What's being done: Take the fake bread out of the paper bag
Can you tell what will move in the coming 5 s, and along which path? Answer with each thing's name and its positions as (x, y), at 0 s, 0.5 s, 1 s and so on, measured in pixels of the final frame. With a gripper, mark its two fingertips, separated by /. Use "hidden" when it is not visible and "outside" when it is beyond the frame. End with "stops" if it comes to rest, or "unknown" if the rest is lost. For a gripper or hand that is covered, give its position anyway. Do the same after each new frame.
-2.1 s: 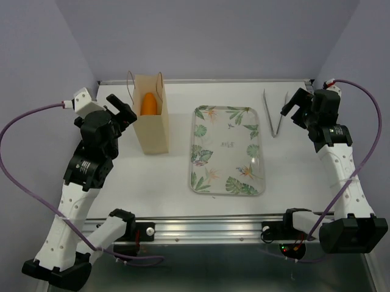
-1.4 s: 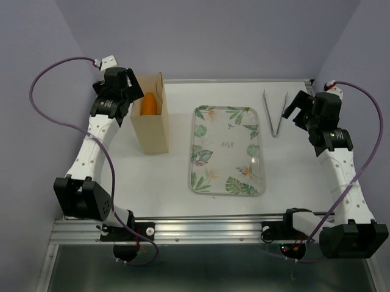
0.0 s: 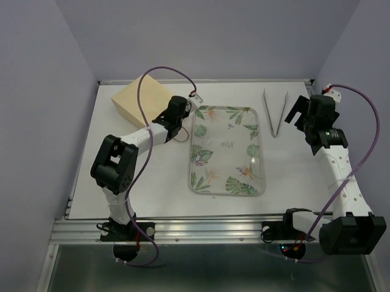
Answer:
brown paper bag: (146, 108) (141, 114) (140, 115) (140, 116) (141, 117) (143, 119) (144, 120) (144, 121) (144, 121) (144, 121) (148, 125)
metal tongs: (275, 114) (275, 114) (275, 114) (275, 115) (270, 116) (248, 125) (215, 141) (194, 137) (186, 136) (196, 136) (225, 141)
robot's left gripper: (171, 109)/(171, 109) (162, 102)/(162, 102) (162, 102)/(162, 102) (164, 105)/(164, 105) (164, 106)/(164, 106) (167, 108)/(167, 108) (168, 108)/(168, 108) (169, 109)/(169, 109) stops
robot's right gripper: (294, 115)/(314, 125) (280, 122)/(300, 130) (270, 126)/(288, 131) (270, 117)/(282, 120) (272, 117)/(275, 118) (243, 136)/(247, 137) (213, 149)/(219, 151) (194, 141)/(201, 144) (186, 140)/(189, 142) (196, 144)/(198, 144) (228, 146)/(231, 147)

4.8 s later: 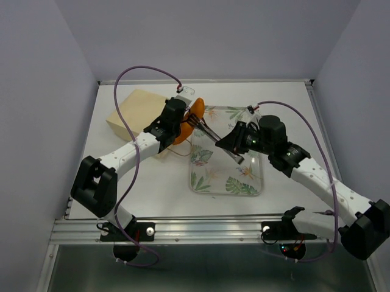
brown paper bag: (144, 122) (154, 129) (156, 132) (157, 134) (157, 134) (157, 134) (157, 134) (156, 133) (155, 133) stops
metal tongs: (215, 139) (243, 145) (247, 147) (248, 148) (236, 153) (215, 166) (195, 160) (176, 155) (168, 152) (164, 152) (166, 155)
long orange bread loaf: (189, 122) (223, 131) (229, 134) (235, 136) stops
robot's left gripper: (169, 109)/(169, 109) (174, 119)/(174, 119) (176, 132)/(176, 132) (176, 135)/(176, 135) (175, 133)/(175, 133) (175, 132)/(175, 132) (176, 134)/(176, 134) (176, 133)/(176, 133) (175, 132)/(175, 132) (172, 133)/(172, 133) (175, 132)/(175, 132)
robot's right gripper: (216, 144)/(218, 144) (241, 149)/(244, 151) (243, 149)/(252, 153) (243, 152)/(249, 154) (236, 158)/(241, 158) (211, 179)/(215, 177) (191, 165)/(196, 159) (186, 164)/(189, 155) (185, 160)/(190, 150) (182, 161)/(187, 151) (183, 163)/(188, 153)

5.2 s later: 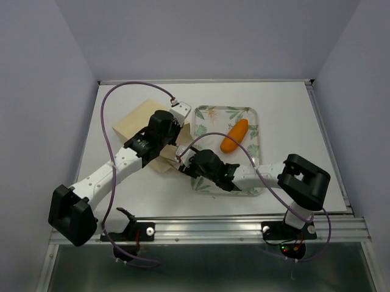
metal tongs: (168, 156) (166, 156) (163, 154) (170, 152) (190, 155) (210, 159) (229, 171) (236, 179) (229, 175) (208, 165) (182, 155)
large round bread roll: hidden hidden hidden hidden hidden (189, 136) (209, 148) (218, 159) (217, 164) stops
robot's right gripper: (185, 165)/(191, 155) (182, 169)/(188, 159) (177, 166)/(184, 156) (179, 161)/(181, 158) (189, 155)/(191, 153) (212, 163)/(215, 161) (235, 175)/(238, 174) (234, 185)/(241, 183) (232, 183)/(240, 179) (205, 171)/(214, 168) (184, 160)/(194, 159)

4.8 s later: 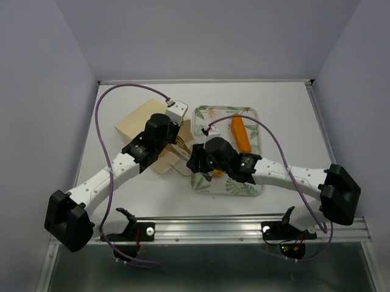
metal tongs: (187, 157) (173, 152) (173, 155) (199, 151) (225, 154) (237, 155) (236, 148) (231, 143) (219, 149) (202, 154) (184, 138)
ring-shaped bagel: (161, 148) (160, 148) hidden hidden (203, 139) (219, 142) (220, 138) stops
robot's left gripper: (176, 126)/(176, 126) (175, 127)/(175, 127) (175, 128)/(175, 128) (173, 126)/(173, 126) (173, 125)/(173, 125) (173, 125)/(173, 125) (170, 135)/(170, 135) (172, 138)/(172, 138) (173, 129)/(173, 129) (173, 123)/(173, 123) (176, 121)/(176, 121)
robot's right gripper: (188, 163)/(197, 161) (175, 161)/(185, 160) (175, 165)/(179, 165) (200, 148)/(204, 148) (226, 164)/(230, 163) (240, 159)/(244, 159) (233, 152)/(239, 152) (234, 145)/(240, 146) (223, 153)/(228, 151) (203, 161)/(207, 159) (185, 143)/(191, 143)

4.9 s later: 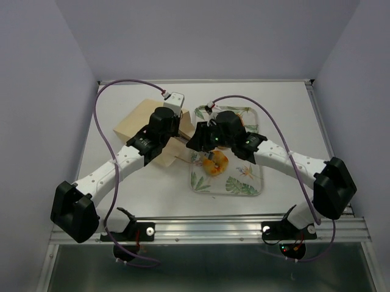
brown paper bag: (154, 133) (155, 134) (156, 134) (156, 134) (155, 135) (153, 137) (152, 140) (151, 139) stops
metal tongs: (186, 139) (175, 134) (168, 134) (165, 134) (164, 134) (163, 136) (167, 140) (173, 142) (182, 145) (196, 146) (215, 145)
robot's left gripper: (176, 121)/(176, 121) (177, 121)/(177, 121) (179, 119)/(179, 119) (181, 119)/(181, 119) (180, 120)/(180, 120) (179, 124)/(179, 124) (181, 128)/(181, 128) (177, 126)/(177, 126) (175, 123)/(175, 123) (173, 121)/(173, 121) (176, 123)/(176, 123)
robot's right gripper: (187, 145)/(192, 143) (178, 140)/(184, 141) (170, 141)/(178, 142) (169, 139)/(178, 141) (168, 140)/(177, 142) (164, 145)/(172, 146) (165, 154)/(170, 154) (171, 151)/(174, 151) (185, 149)/(188, 149) (193, 152)/(196, 152) (218, 146)/(220, 145)

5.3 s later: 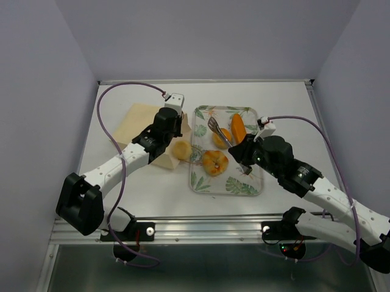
brown paper bag: (151, 135) (154, 134) (155, 133) (155, 133) (156, 133) (156, 133) (157, 135) (158, 137) stops
metal tongs: (229, 145) (221, 151) (211, 156) (215, 156) (221, 144) (231, 126) (232, 122) (231, 126) (223, 150) (204, 156) (184, 149)
small pale bun: (182, 150) (189, 150) (196, 154) (196, 151) (202, 137) (214, 116) (217, 118) (213, 115) (209, 116) stops
robot's right gripper: (230, 148)/(233, 148) (217, 157)/(223, 154) (212, 162)/(221, 158) (218, 165)/(221, 163) (226, 137)/(229, 136) (234, 124)/(237, 124) (226, 128)/(238, 129) (232, 122)/(242, 121) (227, 157)/(232, 154) (214, 161)/(217, 159) (184, 150)/(190, 149)

